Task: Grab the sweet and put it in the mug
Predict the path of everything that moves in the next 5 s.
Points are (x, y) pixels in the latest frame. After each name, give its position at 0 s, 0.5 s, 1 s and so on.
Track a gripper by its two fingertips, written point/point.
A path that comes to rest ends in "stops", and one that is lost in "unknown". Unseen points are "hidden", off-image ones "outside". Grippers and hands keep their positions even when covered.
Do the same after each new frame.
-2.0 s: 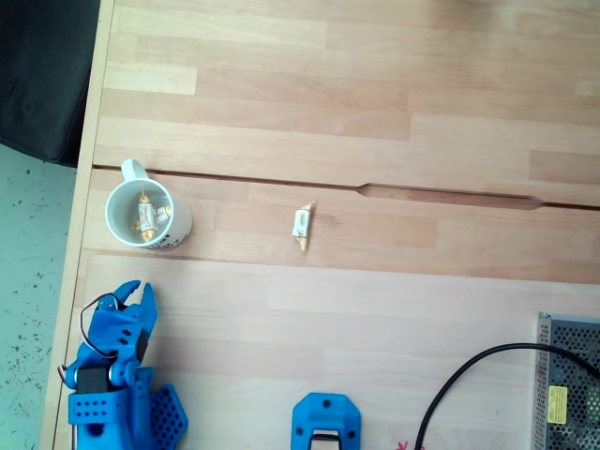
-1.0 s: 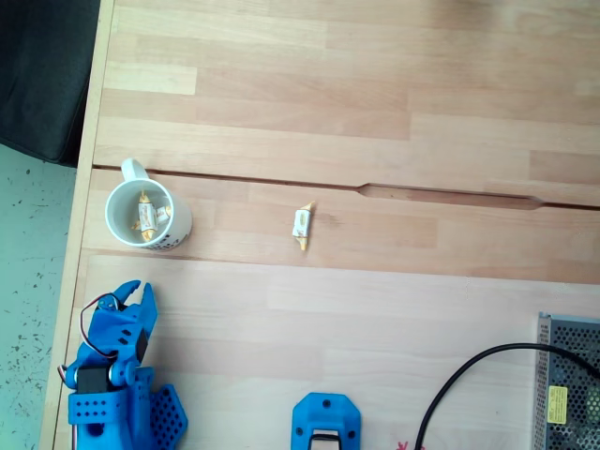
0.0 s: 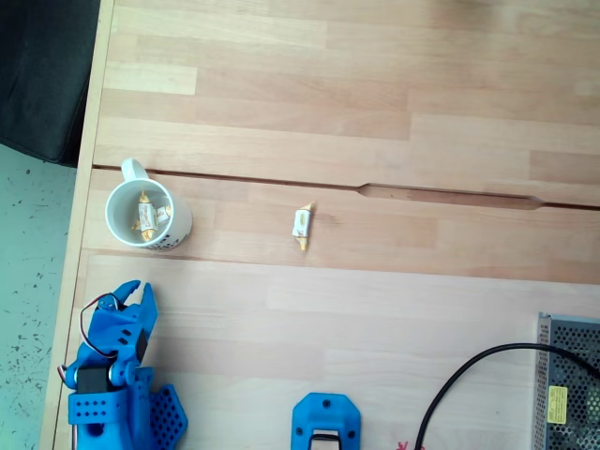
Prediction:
gripper: (147, 283)/(144, 283) (142, 275)/(139, 274) (152, 253)/(148, 252) (204, 263)/(201, 260) (221, 258)/(218, 255) (257, 250)/(254, 248) (295, 232)/(292, 230) (296, 240)/(293, 239) (310, 225)/(308, 223) (299, 213)/(296, 211) (300, 213)/(283, 201)

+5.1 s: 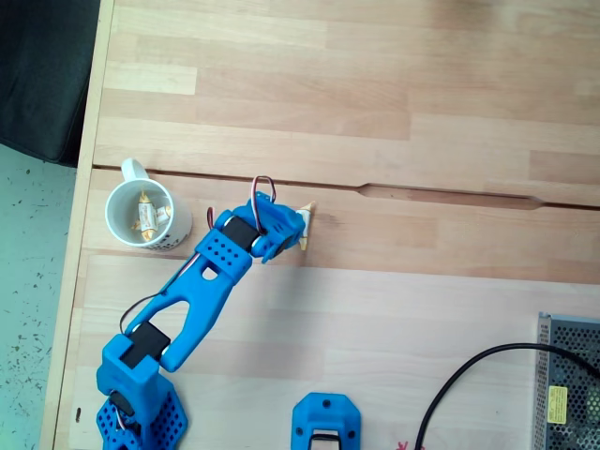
white and gold wrapped sweet: (302, 224) (302, 224) (302, 224) (302, 224) (302, 224) (295, 227) (248, 233) (173, 219) (143, 209) (158, 203) (158, 201)
gripper: (300, 213)/(283, 201) (311, 220)/(295, 207) (313, 224)/(298, 212) (313, 225)/(297, 212) (311, 228)/(304, 223) (310, 225)/(304, 219) (255, 235)/(247, 229) (162, 208)/(152, 204) (139, 209)/(128, 205) (143, 215)/(120, 207) (143, 250)/(140, 249)

